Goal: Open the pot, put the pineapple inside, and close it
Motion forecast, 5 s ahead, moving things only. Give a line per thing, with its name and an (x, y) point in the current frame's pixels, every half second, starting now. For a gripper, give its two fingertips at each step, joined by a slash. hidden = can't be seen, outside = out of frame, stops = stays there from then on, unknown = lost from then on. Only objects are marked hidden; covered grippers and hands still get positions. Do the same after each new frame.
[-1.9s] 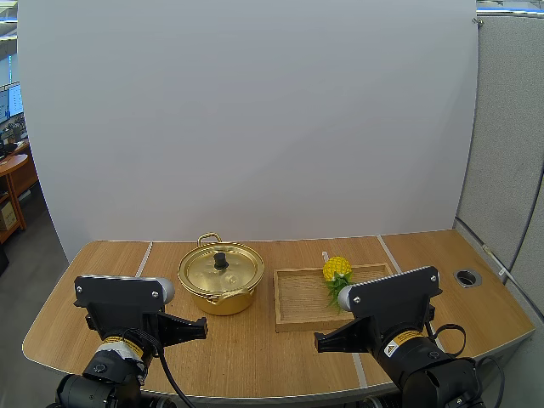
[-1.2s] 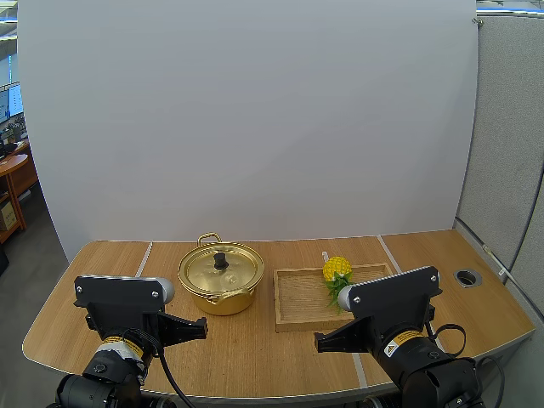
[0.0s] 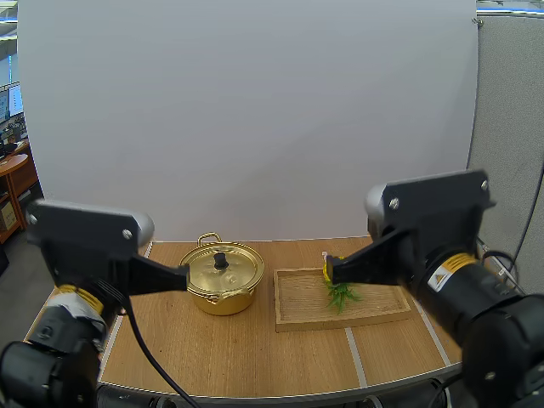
robot's left gripper: (135, 217)/(135, 217) (103, 194)/(103, 194) (148, 219)/(148, 219) (176, 218)/(176, 218) (188, 226)/(188, 226) (174, 227)/(206, 234) (173, 221)/(212, 239) (191, 233)/(222, 251) (206, 227)/(233, 242) (209, 243)/(235, 256) (210, 247)/(235, 259)
robot's right gripper: (379, 215)/(379, 215) (397, 200)/(397, 200) (391, 241)/(391, 241) (370, 254)/(370, 254) (360, 260)/(360, 260) (352, 262)/(364, 259) (335, 265)/(381, 256) stops

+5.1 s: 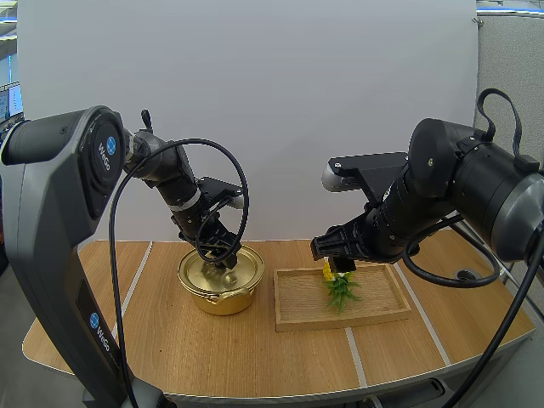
gold pot lid with black knob: (221, 268) (216, 220) (212, 172) (204, 112) (182, 18) (162, 0) stops
robot's left gripper: (210, 247)/(235, 259) (218, 253)/(227, 257) (215, 209)/(225, 215) (197, 73)/(210, 80) outside outside stops
robot's right gripper: (334, 261)/(380, 252) (334, 260)/(380, 252) (334, 260)/(380, 252) (334, 260)/(380, 252) (334, 260)/(380, 252) (336, 259)/(380, 251) (333, 240)/(373, 240) (327, 245)/(364, 247) (326, 256)/(361, 257) (324, 259)/(357, 260) (323, 271)/(356, 272)

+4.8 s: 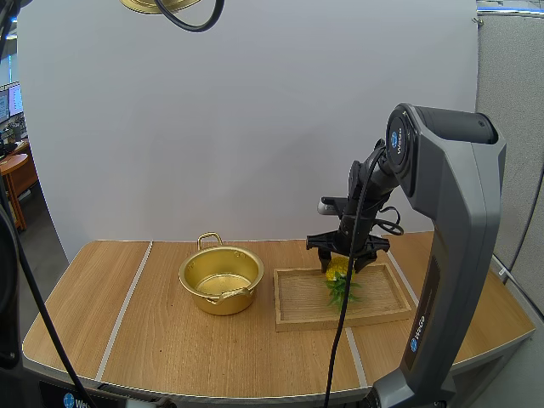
yellow toy pineapple: (340, 280) (342, 280) (337, 268) (304, 247) (248, 247) (220, 257) (224, 264) (228, 270) (227, 272) (223, 274) (221, 276)
robot's right gripper: (323, 267)/(356, 268) (324, 273)/(356, 274) (326, 272)/(355, 273) (262, 221)/(295, 215) (210, 230)/(242, 219) (189, 254)/(217, 240) (195, 255)/(221, 240) (205, 272)/(229, 256) (204, 277)/(230, 261) (192, 247)/(221, 232) (190, 223)/(223, 210)

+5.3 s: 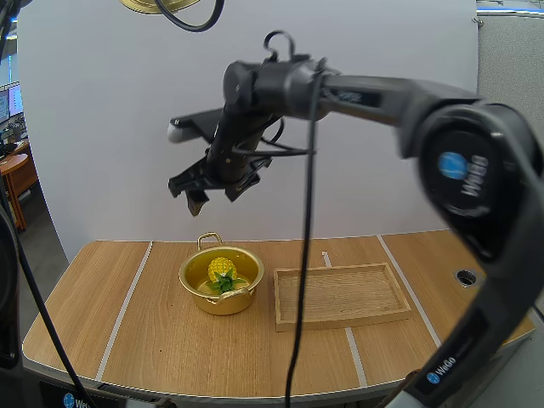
gold pot lid with black knob: (162, 0) (162, 0) (162, 0) (162, 0) (162, 0) (162, 0) (172, 44) (184, 99) (200, 166) (216, 236) (218, 258)
robot's left gripper: outside outside outside outside outside outside outside (175, 50)/(189, 56) (213, 169)/(224, 172) (215, 219)/(226, 223) (218, 241)/(227, 245)
robot's right gripper: (195, 202)/(232, 189) (234, 214)/(277, 196) (289, 264)/(332, 241) (303, 298)/(346, 271) (327, 287)/(331, 285) stops

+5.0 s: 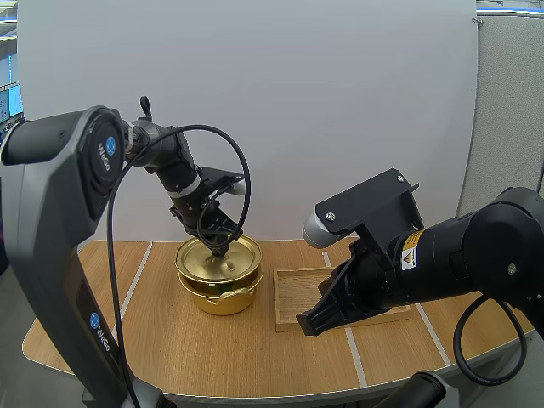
robot's left gripper: (218, 241)/(227, 245) (220, 251)/(230, 255) (221, 255)/(230, 258) (212, 245)/(238, 254) (199, 179)/(230, 195) (164, 117)/(204, 144) (138, 87)/(188, 111) (128, 73)/(128, 73) (91, 129)/(91, 129) (117, 179)/(117, 179) (147, 217)/(147, 217)
robot's right gripper: (329, 286)/(329, 286) (329, 286)/(329, 286) (329, 286)/(329, 286) (329, 286)/(329, 286) (329, 286)/(329, 286) (330, 286)/(330, 286) (335, 283)/(335, 283) (357, 267)/(357, 267) (371, 243)/(371, 243) (388, 178)/(388, 178) (364, 249)/(364, 249)

